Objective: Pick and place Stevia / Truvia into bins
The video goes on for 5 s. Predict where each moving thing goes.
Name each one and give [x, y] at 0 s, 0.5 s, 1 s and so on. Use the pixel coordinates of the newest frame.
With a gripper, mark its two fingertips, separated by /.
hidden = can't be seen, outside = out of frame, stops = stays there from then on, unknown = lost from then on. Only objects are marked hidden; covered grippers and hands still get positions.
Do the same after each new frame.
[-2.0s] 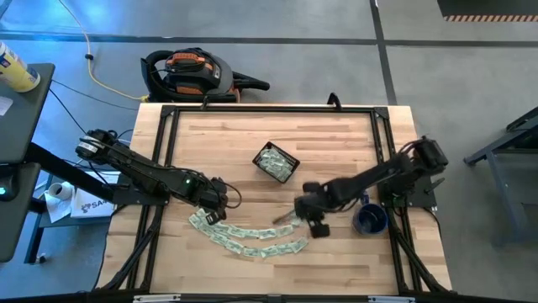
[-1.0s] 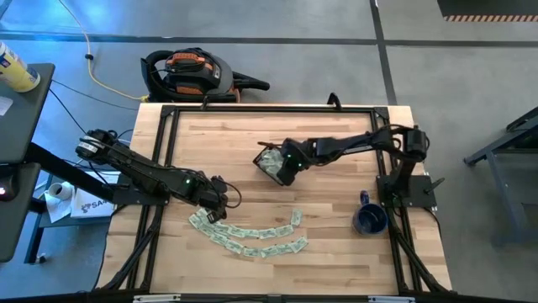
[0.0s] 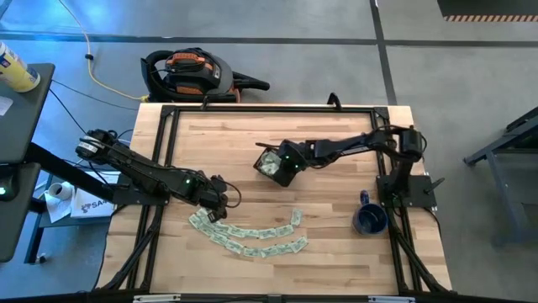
green sweetener packet: [296, 217] [296, 217] [296, 217] [296, 217] hidden hidden [292, 202] [285, 180] [281, 172] stops
robot's right gripper: [280, 170]/[282, 167] [273, 165]/[275, 162] [268, 166]/[270, 163] [299, 195]/[298, 189] [297, 222]/[290, 211] [300, 223]/[293, 213] [302, 214]/[302, 213] [273, 159]/[273, 158] [271, 171]/[273, 166] [309, 228]/[305, 220] [301, 247]/[297, 239]

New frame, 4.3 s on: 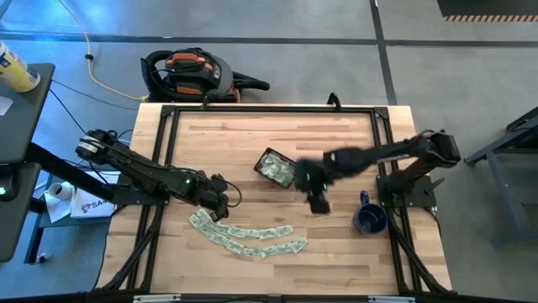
green sweetener packet: [300, 244] hidden hidden hidden [279, 168] stops
robot's left gripper: [219, 194]/[221, 198] [219, 197]/[221, 201] [218, 200]/[220, 204] [219, 198]/[221, 202] [218, 195]/[220, 200] [216, 192]/[218, 197] [241, 201]/[241, 206] [239, 198]/[239, 203] stops
robot's right gripper: [303, 203]/[302, 195] [306, 244]/[301, 237] [300, 244]/[297, 237] [301, 216]/[301, 215] [279, 173]/[280, 173] [280, 167]/[282, 162] [307, 192]/[308, 185] [299, 242]/[295, 236] [289, 251]/[282, 241] [288, 249]/[284, 242] [286, 218]/[286, 217]

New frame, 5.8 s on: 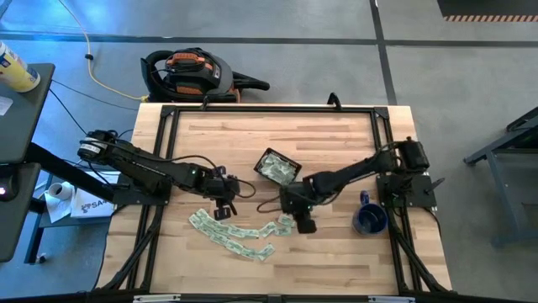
green sweetener packet: [287, 221] [287, 221] hidden hidden hidden hidden [279, 169] stops
robot's left gripper: [233, 194]/[234, 199] [223, 193]/[224, 198] [216, 193]/[216, 198] stops
robot's right gripper: [294, 219]/[293, 214] [285, 221]/[286, 212] [285, 219]/[287, 211] [270, 199]/[271, 199] [269, 162]/[269, 162] [265, 167]/[267, 165] [259, 171]/[261, 164] [280, 236]/[279, 228] [278, 232]/[279, 224] [279, 234]/[280, 220] [283, 233]/[284, 226]

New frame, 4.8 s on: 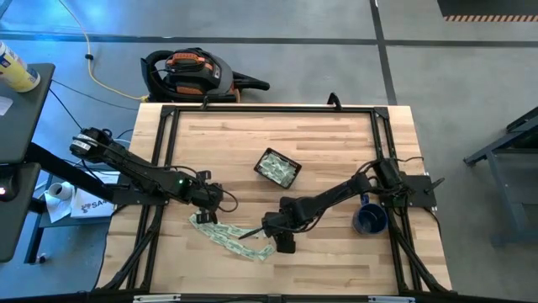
robot's left gripper: [216, 196]/[217, 201] [217, 196]/[217, 201] [218, 196]/[218, 201] [217, 196]/[218, 201] [218, 196]/[218, 201] [217, 196]/[218, 201] [217, 195]/[217, 201] [217, 195]/[218, 201] [220, 194]/[220, 199] [210, 186]/[211, 191] [208, 188]/[208, 193]
robot's right gripper: [282, 237]/[283, 226] [286, 223]/[286, 223] [275, 169]/[276, 169] [271, 176]/[273, 174] [268, 204]/[268, 194] [266, 235]/[263, 224] [267, 233]/[265, 223] [274, 220]/[274, 220] [266, 151]/[266, 151] [279, 168]/[279, 168] [284, 175]/[284, 174]

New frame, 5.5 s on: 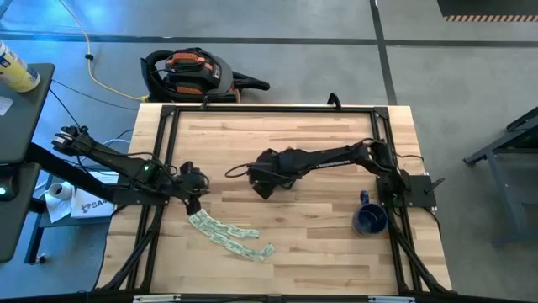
green sweetener packet: [266, 252] [266, 252] hidden hidden hidden hidden [277, 168] stops
robot's right gripper: [271, 177]/[278, 169] [271, 239]/[268, 224] [265, 254]/[262, 240] [276, 254]/[274, 244] [273, 235]/[273, 234] [273, 177]/[274, 177] [272, 164]/[273, 163] [272, 165]/[278, 164] [258, 223]/[261, 215] [251, 237]/[252, 225] [257, 231]/[257, 224]

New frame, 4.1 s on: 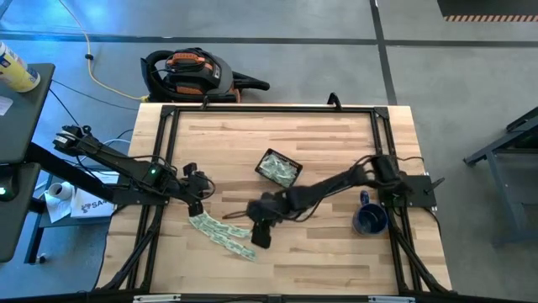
green sweetener packet: [250, 233] [250, 231] [250, 229] hidden [270, 167] stops
robot's left gripper: [211, 188]/[212, 193] [211, 189]/[212, 194] [211, 189]/[212, 194] [211, 187]/[212, 192] [211, 186]/[213, 191] [211, 186]/[212, 191] [211, 186]/[212, 191] [211, 196]/[211, 201] [216, 207]/[215, 212] [209, 201]/[208, 207] [203, 213]/[205, 218]
robot's right gripper: [253, 230]/[255, 222] [251, 237]/[251, 224] [259, 229]/[259, 224] [258, 189]/[258, 189] [281, 171]/[281, 171] [284, 174]/[286, 173] [269, 188]/[274, 182] [250, 225]/[253, 213] [278, 215]/[280, 203] [309, 223]/[312, 211] [310, 223]/[312, 211]

